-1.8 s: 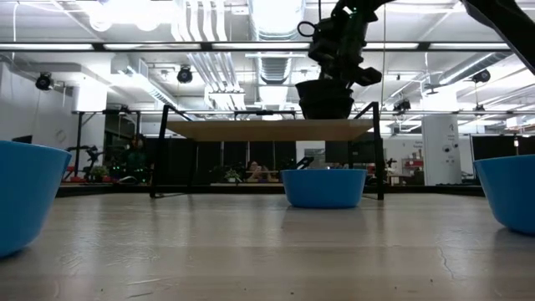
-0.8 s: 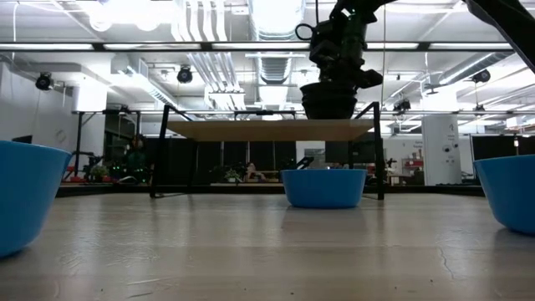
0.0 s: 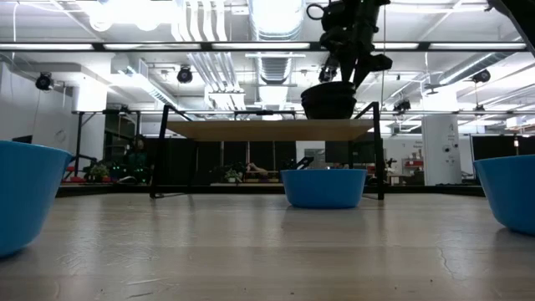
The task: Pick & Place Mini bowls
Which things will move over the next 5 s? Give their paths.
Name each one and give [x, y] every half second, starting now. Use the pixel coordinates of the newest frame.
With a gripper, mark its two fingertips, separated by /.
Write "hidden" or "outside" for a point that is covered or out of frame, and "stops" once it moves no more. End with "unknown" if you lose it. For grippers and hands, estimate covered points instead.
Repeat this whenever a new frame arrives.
blue mini bowl: [20, 196] [20, 196] [20, 196] [20, 196] [20, 196] [31, 186] [124, 74] [199, 54] [221, 98] [224, 110] [224, 112]
robot's left gripper: outside outside [78, 37]/[65, 1] [9, 87]/outside outside outside [112, 92]/[113, 92] [190, 62]/[190, 62] [202, 98]/[202, 98] [204, 112]/[204, 112] [199, 107]/[208, 104]
robot's right gripper: [344, 85]/[352, 89] [335, 33]/[342, 40] outside outside outside outside outside outside outside outside outside

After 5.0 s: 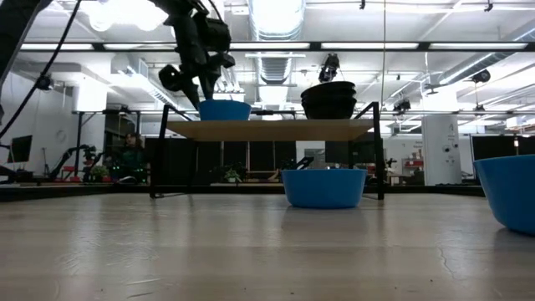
blue mini bowl: [324, 188] [324, 188] [324, 188] [324, 188] [324, 188] [344, 179] [312, 73] [296, 27] [291, 14] [289, 17] [280, 14]
robot's left gripper: [199, 107]/[208, 104] [194, 62]/[203, 55] outside outside outside outside outside outside [224, 30]/[237, 10] [234, 39]/[247, 17] [237, 30]/[238, 29]
robot's right gripper: outside outside/[328, 9] [343, 62]/[338, 70] [349, 130]/[343, 133] [338, 174]/[333, 174] [352, 184]/[351, 184] [331, 59]/[331, 59] outside outside outside outside

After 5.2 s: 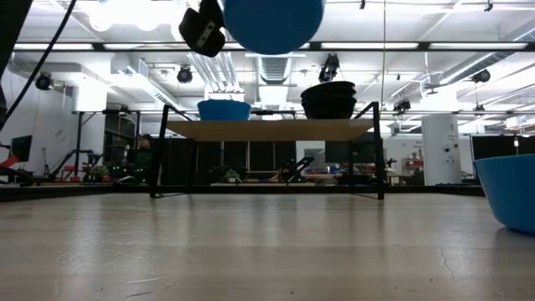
blue mini bowl: [274, 11] [249, 30] [225, 48] [217, 69] [220, 89] [223, 106] stops
robot's left gripper: [237, 34]/[237, 34] [228, 32]/[228, 32] [200, 43]/[200, 43] [199, 77]/[199, 77] [205, 98]/[205, 98] [200, 100]/[203, 99] [194, 87]/[204, 82] [200, 40]/[209, 31] outside outside outside
robot's right gripper: outside outside outside outside outside outside outside outside [439, 30]/[425, 52] [516, 77]/[502, 98] outside

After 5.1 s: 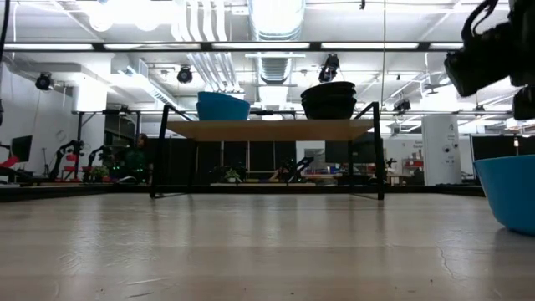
blue mini bowl: [517, 193] [516, 182] [487, 130] [382, 47] [277, 51] [227, 34] [208, 20] [188, 16] [159, 6] [205, 26] [225, 59]
robot's left gripper: outside outside outside [207, 14]/outside [196, 31]/[210, 8] [180, 38]/[194, 15] [163, 39]/[174, 21] [169, 38]/[170, 38] [143, 31]/[143, 31] [187, 45]/[187, 45] [208, 68]/[208, 68]
robot's right gripper: outside outside outside [401, 73]/[401, 73] [306, 88]/[306, 88] [268, 76]/[268, 76] [251, 48]/[251, 48] [231, 24]/[240, 37] outside outside outside

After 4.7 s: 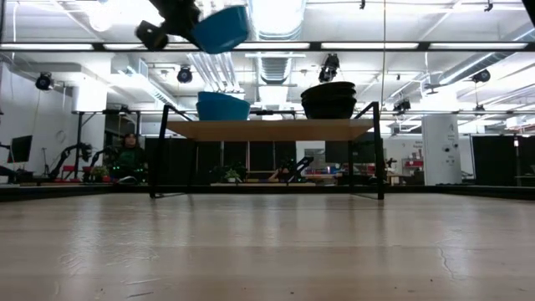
blue mini bowl: [220, 30] [228, 79] [220, 93] [219, 101] stops
robot's left gripper: [203, 46]/[203, 46] [211, 84]/[211, 84] [201, 95]/[201, 95] [198, 105]/[202, 104] [194, 104]/[203, 100] [193, 95]/[202, 92] [198, 87]/[206, 84] [206, 45]/[206, 44] outside outside outside
robot's right gripper: outside outside outside outside outside outside outside [269, 11]/[270, 12] outside [330, 17]/[330, 17] [364, 43]/[364, 43]

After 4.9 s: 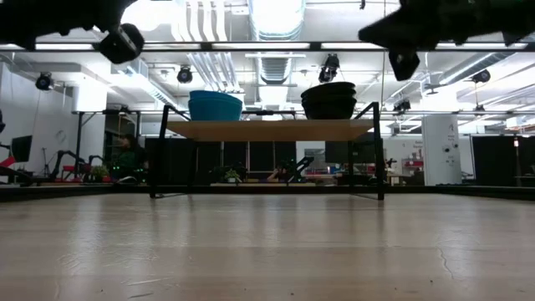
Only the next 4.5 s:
robot's left gripper: outside outside outside outside [104, 15]/[104, 14] stops
robot's right gripper: [357, 35]/[357, 35] [394, 47]/[394, 47] [411, 51]/[411, 51] [418, 53]/[418, 53] [416, 77]/[416, 77] stops

